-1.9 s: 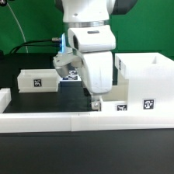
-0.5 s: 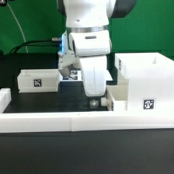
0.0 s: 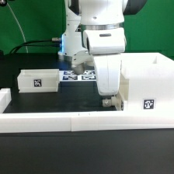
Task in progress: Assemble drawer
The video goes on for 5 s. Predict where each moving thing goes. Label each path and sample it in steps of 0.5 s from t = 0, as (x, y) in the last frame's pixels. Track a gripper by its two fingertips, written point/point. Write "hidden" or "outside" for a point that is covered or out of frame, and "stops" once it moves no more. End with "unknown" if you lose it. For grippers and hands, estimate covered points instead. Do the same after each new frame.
gripper: (106, 105)/(103, 94) (92, 106)/(90, 95) (62, 90)/(66, 82) (53, 81)/(59, 75) (46, 80)/(59, 75) (37, 74)/(60, 71) (36, 74)/(62, 72) (39, 72)/(62, 70) (40, 72)/(63, 71) (45, 82)/(68, 80) (44, 82)/(67, 81)

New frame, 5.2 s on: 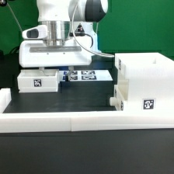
white drawer with knob: (39, 80) (39, 80) (41, 80) (47, 77) (54, 73) (64, 72) (67, 73) (73, 74) (79, 75) (85, 77) (88, 79)
gripper: (48, 82)/(64, 82) (55, 82)/(57, 82) (55, 82)/(57, 82) (60, 78)/(61, 78) (70, 73)/(72, 73) (82, 72)/(84, 72) (82, 72)/(83, 72) (83, 72)/(84, 72) (81, 73)/(81, 73) (82, 75)/(82, 75) (81, 75)/(82, 75)

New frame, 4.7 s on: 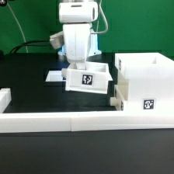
white drawer with knob: (87, 77) (89, 79) (90, 81) (93, 82) (95, 82) (97, 82) (100, 82) (101, 83) (103, 82) stops
gripper: (81, 75)/(82, 75) (83, 76)/(83, 76) (83, 79)/(83, 78) (87, 79)/(87, 78) (86, 78)/(86, 77) (87, 79)/(88, 78) (91, 79)/(91, 78) (91, 79)/(91, 79) (91, 79)/(91, 79) (92, 79)/(92, 78) (93, 80)/(93, 79)

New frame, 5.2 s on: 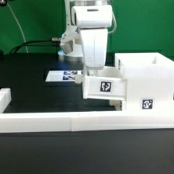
white drawer with knob: (105, 83) (106, 83) (105, 83) (111, 82) (116, 82) (119, 83) (119, 83) (119, 83) (121, 83) (127, 83) (133, 83)
gripper: (93, 80)/(93, 79) (94, 80)/(94, 79) (93, 80)/(93, 80) (98, 80)/(98, 79) (99, 80)/(99, 80) (106, 81)/(105, 80) (108, 73)/(105, 67) (95, 61)/(92, 56) (83, 74)/(80, 67) (86, 84)/(84, 75) (100, 84)/(99, 74)

